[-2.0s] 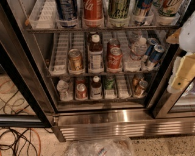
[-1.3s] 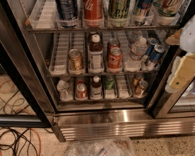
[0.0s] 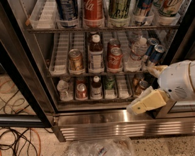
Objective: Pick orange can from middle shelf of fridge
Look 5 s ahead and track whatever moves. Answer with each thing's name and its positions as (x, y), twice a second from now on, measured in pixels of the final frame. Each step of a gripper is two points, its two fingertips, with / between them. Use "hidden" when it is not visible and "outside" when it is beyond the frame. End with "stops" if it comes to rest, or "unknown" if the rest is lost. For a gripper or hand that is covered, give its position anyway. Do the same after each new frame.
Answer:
robot gripper: (128, 109)/(147, 68) (124, 108)/(144, 68) (109, 108)/(136, 73) (95, 108)/(128, 79) (89, 104)/(125, 83) (91, 104)/(128, 83) (98, 102)/(135, 81) (90, 102)/(130, 80) (88, 99)/(128, 77) (83, 96)/(125, 75) (74, 93)/(116, 75)

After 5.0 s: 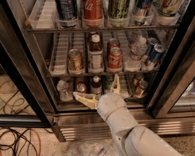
robot gripper: (74, 93)/(116, 75) (71, 90)/(113, 73) (71, 88)/(111, 73) (71, 86)/(110, 72) (72, 84)/(110, 69) (69, 83)/(106, 67) (57, 82)/(96, 66) (59, 80)/(94, 65) (64, 75)/(87, 64) (62, 76)/(89, 64) (65, 74)/(85, 65)

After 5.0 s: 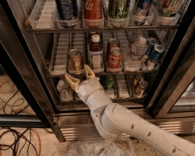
orange can: (76, 61) (76, 61) (76, 61) (76, 61) (76, 61) (76, 61) (76, 61) (75, 60) (74, 54) (73, 55) (73, 62)
robot gripper: (65, 74)/(85, 65) (65, 73)/(86, 64) (66, 72)/(87, 61) (67, 66)/(86, 58) (66, 62)/(83, 55) (66, 61)/(82, 54) (66, 60)/(82, 54) (65, 60)/(82, 53) (64, 54)/(82, 48) (61, 55)/(79, 47) (62, 63)/(79, 53)

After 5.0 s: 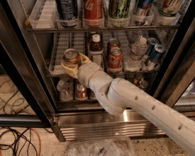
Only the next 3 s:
orange can: (73, 62) (81, 69) (92, 70) (98, 75) (97, 79) (96, 76) (93, 70)
robot gripper: (62, 63)/(79, 53) (71, 71)/(87, 60) (82, 73)/(98, 62) (88, 77)/(103, 65) (87, 81)/(102, 68) (87, 79)/(102, 65) (83, 73)/(99, 58)

